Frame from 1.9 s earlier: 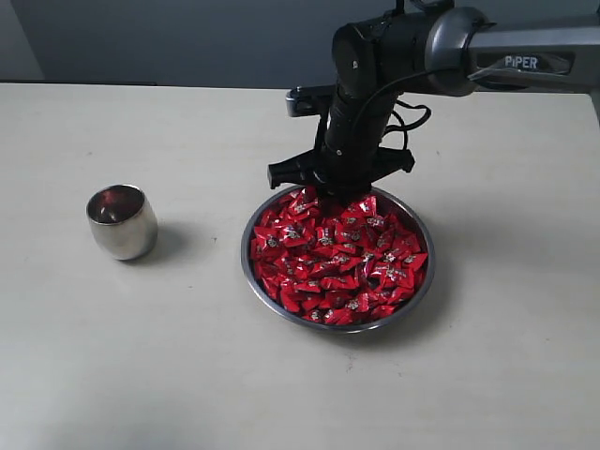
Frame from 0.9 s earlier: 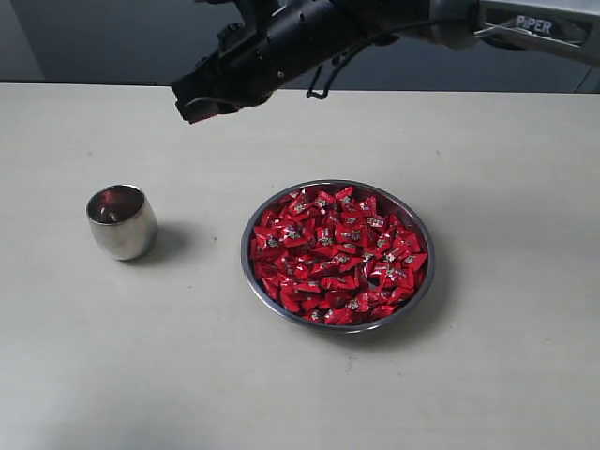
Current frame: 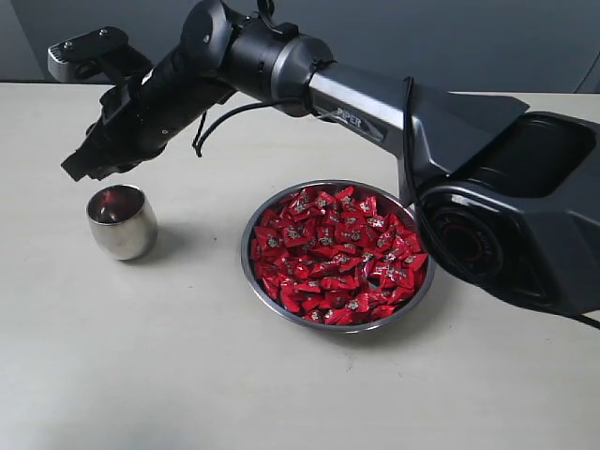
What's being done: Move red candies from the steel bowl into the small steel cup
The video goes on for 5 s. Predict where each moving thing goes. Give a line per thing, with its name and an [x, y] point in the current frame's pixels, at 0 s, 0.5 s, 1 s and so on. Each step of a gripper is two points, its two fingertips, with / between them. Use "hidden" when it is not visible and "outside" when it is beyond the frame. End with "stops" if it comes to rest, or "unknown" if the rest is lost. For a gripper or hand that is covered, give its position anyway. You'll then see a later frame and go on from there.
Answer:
robot's right gripper: [82, 171]/[93, 164] [85, 181]/[96, 174] [79, 190]/[103, 176] [83, 163]/[84, 162] [101, 133]/[101, 133] [92, 76]/[92, 76] [196, 86]/[196, 86] [310, 161]/[310, 161] [342, 190]/[342, 190] [333, 192]/[333, 192] [335, 223]/[335, 223]

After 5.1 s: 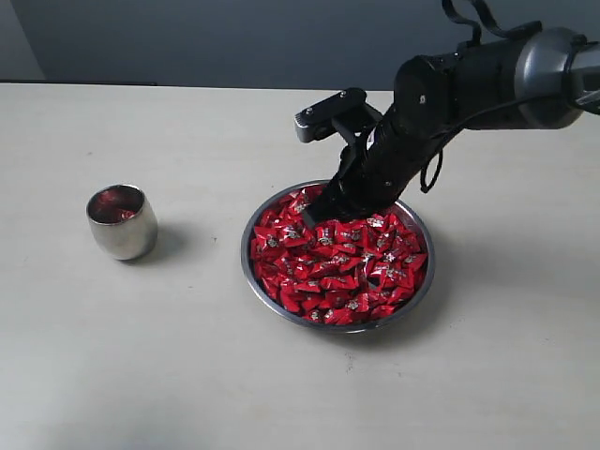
red wrapped candy: [292, 234] [292, 234] [292, 234] [292, 234] [292, 235] [292, 238] hidden hidden hidden hidden [181, 90]
robot's right gripper: [341, 218]/[341, 218] [343, 202]/[343, 202] [291, 220]/[291, 220] [285, 220]/[289, 219] [274, 230]/[298, 223] [276, 240]/[300, 232] [277, 246]/[301, 239] [282, 245]/[297, 241] [280, 223]/[295, 218] [283, 221]/[297, 216] [223, 162]/[239, 160]

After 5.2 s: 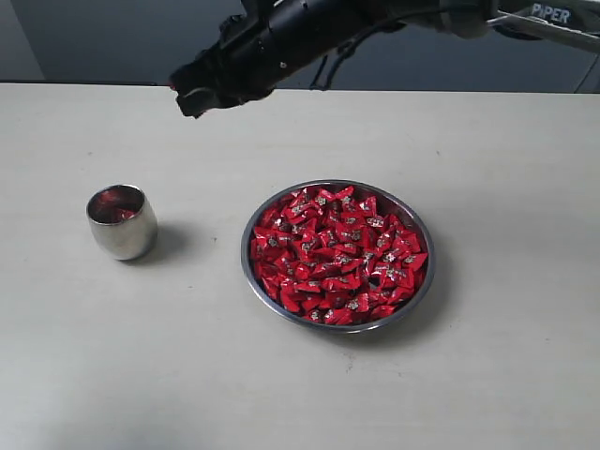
red wrapped candy: [181, 90] hidden hidden hidden hidden hidden [112, 220] stops
robot's right gripper: [175, 110]/[190, 106] [104, 163]/[119, 155] [103, 188]/[118, 180] [102, 201]/[117, 193] [100, 195]/[114, 186] [98, 195]/[114, 186] [93, 198]/[118, 184] [101, 181]/[101, 181] [97, 129]/[97, 129] [200, 124]/[200, 124] [327, 166]/[327, 166]

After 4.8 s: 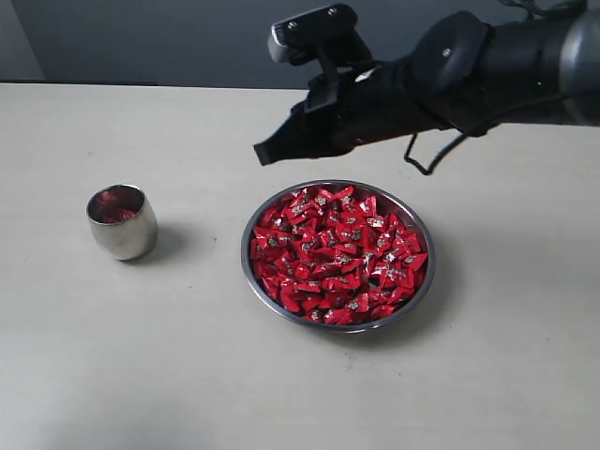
robot's right gripper: [287, 140]/[287, 140] [335, 190]/[335, 190] [334, 211]/[334, 211] [299, 205]/[299, 205] [278, 229]/[278, 229] [262, 234]/[283, 232] [260, 229]/[284, 221] [253, 251]/[276, 242] [251, 255]/[274, 246] stops

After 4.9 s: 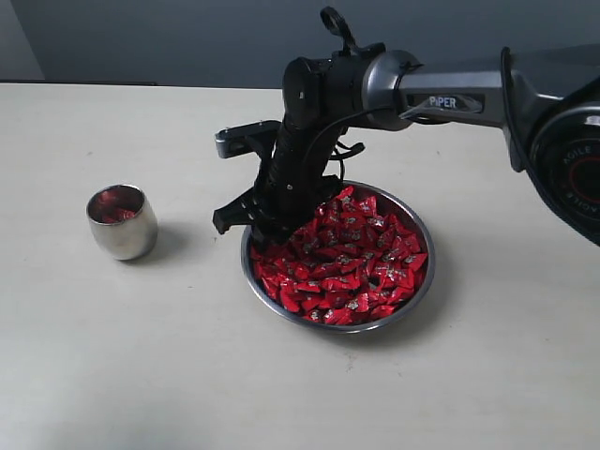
red wrapped candy: [269, 247] [273, 233] [278, 220] [268, 203] [227, 164] [170, 137] [138, 170] [113, 201] [115, 209] stops
robot's right gripper: [253, 254]/[272, 247] [257, 253]/[272, 247] [255, 223]/[270, 216] [265, 213]/[279, 206] [220, 177]/[236, 173] [128, 124]/[145, 120] [84, 179]/[101, 173] [95, 205]/[111, 198] [93, 200]/[109, 193] [86, 201]/[114, 190] [95, 183]/[104, 180]

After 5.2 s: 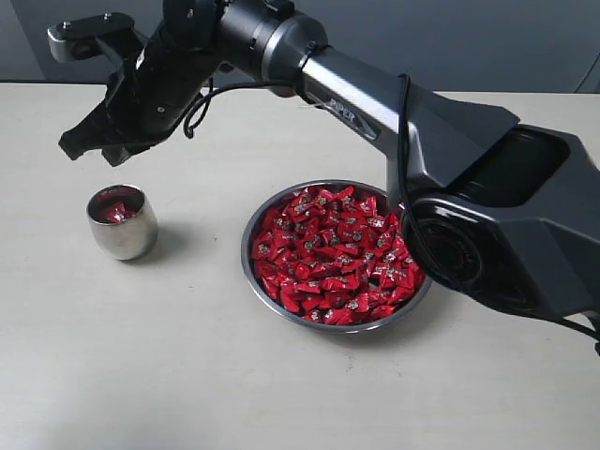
robot's right gripper: [106, 160]/[106, 160] [106, 95]/[106, 95] [99, 59]/[99, 59] outside outside [134, 27]/[134, 27] [115, 13]/[115, 13] outside [140, 13]/[140, 13] outside outside

